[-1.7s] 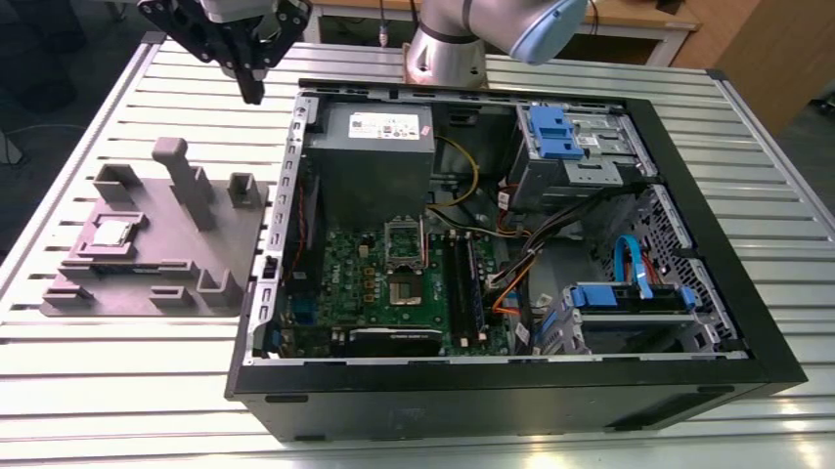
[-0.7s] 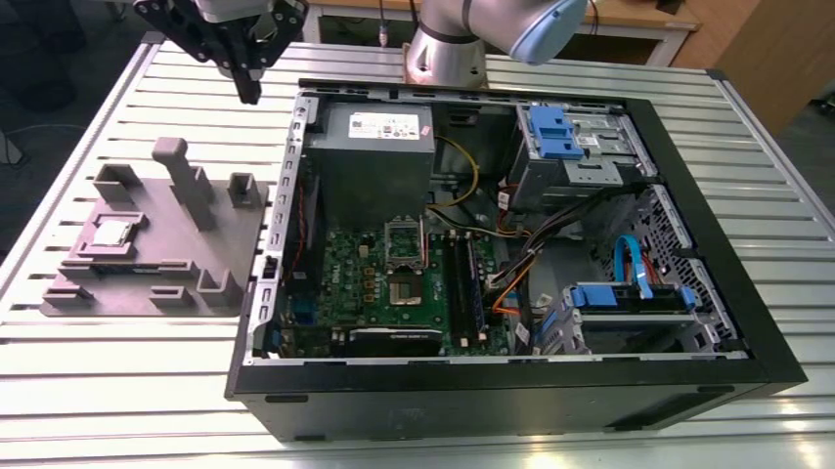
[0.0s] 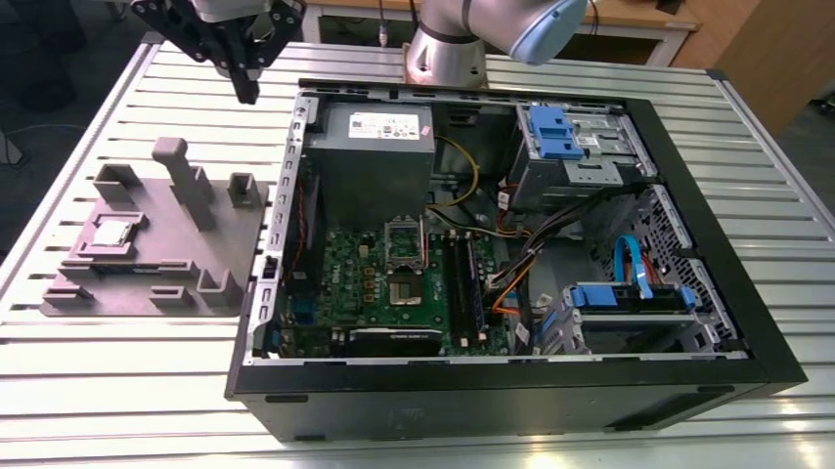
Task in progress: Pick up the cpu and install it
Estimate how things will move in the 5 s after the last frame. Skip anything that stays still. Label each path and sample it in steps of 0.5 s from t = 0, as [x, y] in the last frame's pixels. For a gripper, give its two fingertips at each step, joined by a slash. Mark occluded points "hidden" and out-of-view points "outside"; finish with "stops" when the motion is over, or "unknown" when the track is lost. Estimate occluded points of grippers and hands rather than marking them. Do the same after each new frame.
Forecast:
gripper: [252, 104]/[251, 104] [250, 104]/[250, 104] [249, 104]/[248, 104] [246, 104]/[246, 104] [242, 104]/[241, 104] [237, 104]/[237, 104] [235, 104]/[234, 104] [232, 104]/[231, 104] [229, 104]/[229, 104] stops

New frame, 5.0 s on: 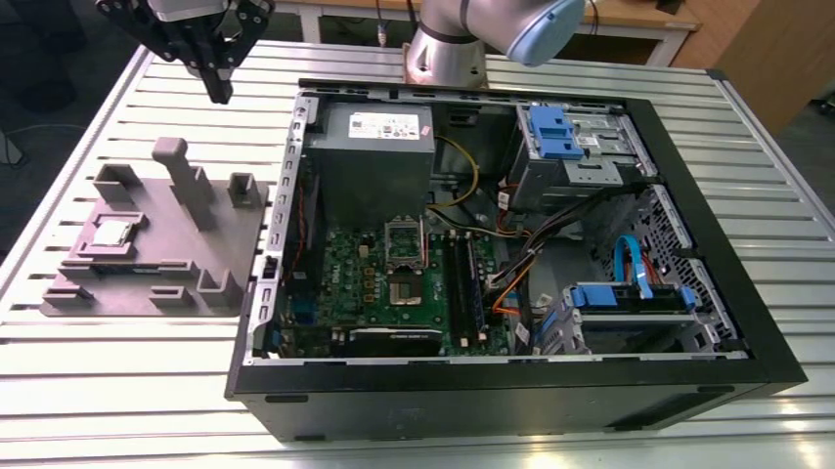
gripper: [225, 104]/[224, 104] [221, 104]/[221, 104] [218, 104]/[218, 104] [216, 104]/[216, 104] [214, 104]/[213, 104] [211, 105]/[211, 105] [207, 105]/[206, 105] [202, 105]/[202, 105] [193, 105]/[193, 105] [187, 105]/[187, 105] [182, 105]/[182, 105]

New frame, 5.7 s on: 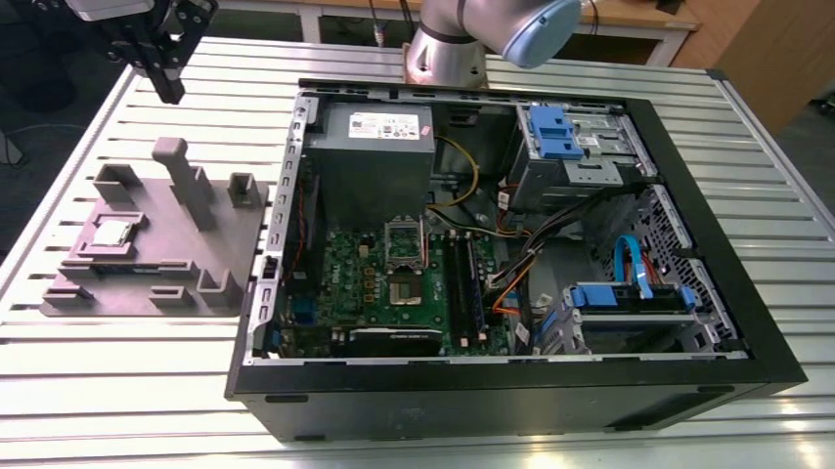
gripper: [177, 105]/[176, 105] [173, 105]/[173, 105] [170, 105]/[170, 105] [167, 105]/[167, 105] [164, 105]/[163, 105] [160, 105]/[159, 105] [156, 105]/[155, 105] [152, 105]/[151, 105] [147, 105]/[147, 105] [143, 105]/[143, 105] [139, 105]/[139, 105]

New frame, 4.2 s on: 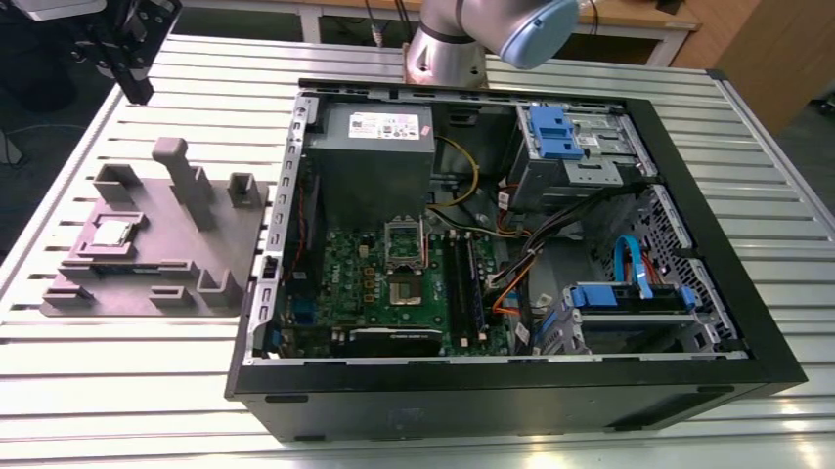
gripper: [145, 105]/[145, 105] [141, 105]/[141, 105] [138, 105]/[138, 105] [135, 105]/[135, 105] [131, 106]/[131, 105] [128, 106]/[127, 106] [124, 106]/[124, 106] [120, 106]/[120, 106] [116, 106]/[116, 106] [113, 106]/[112, 106] [109, 106]/[109, 106]

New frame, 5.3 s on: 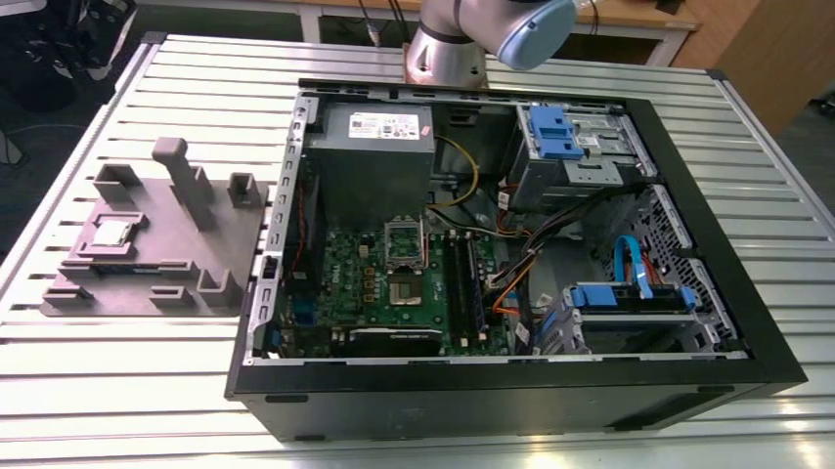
gripper: [105, 106]/[105, 106] [101, 106]/[100, 106] [97, 106]/[96, 106] [93, 106]/[93, 106] [90, 106]/[90, 106] [87, 106]/[87, 106] [84, 106]/[84, 106] [82, 106]/[82, 106] [79, 106]/[79, 106] [74, 106]/[74, 106] [65, 106]/[65, 106]

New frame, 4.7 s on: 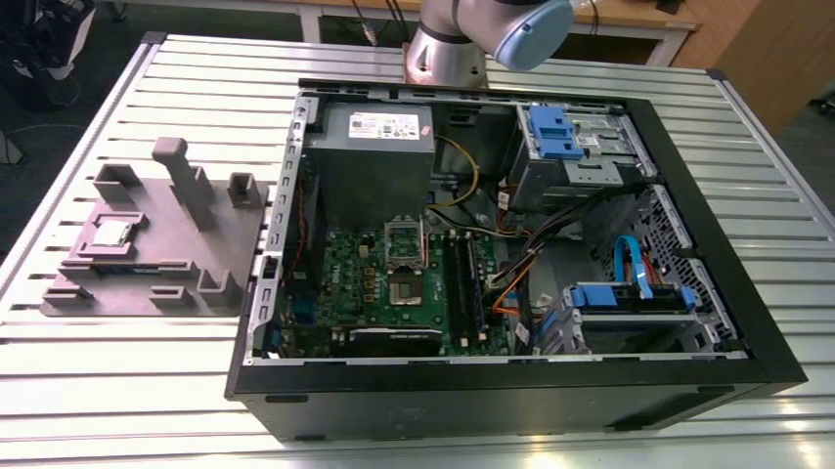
gripper: [71, 106]/[71, 106] [61, 106]/[61, 106] [52, 106]/[52, 106] [44, 105]/[44, 105] [36, 105]/[36, 105] [34, 105]/[34, 105] [34, 105]/[34, 105] [34, 105]/[33, 105] [43, 106]/[24, 105] [53, 106]/[11, 103] [59, 105]/[3, 101]

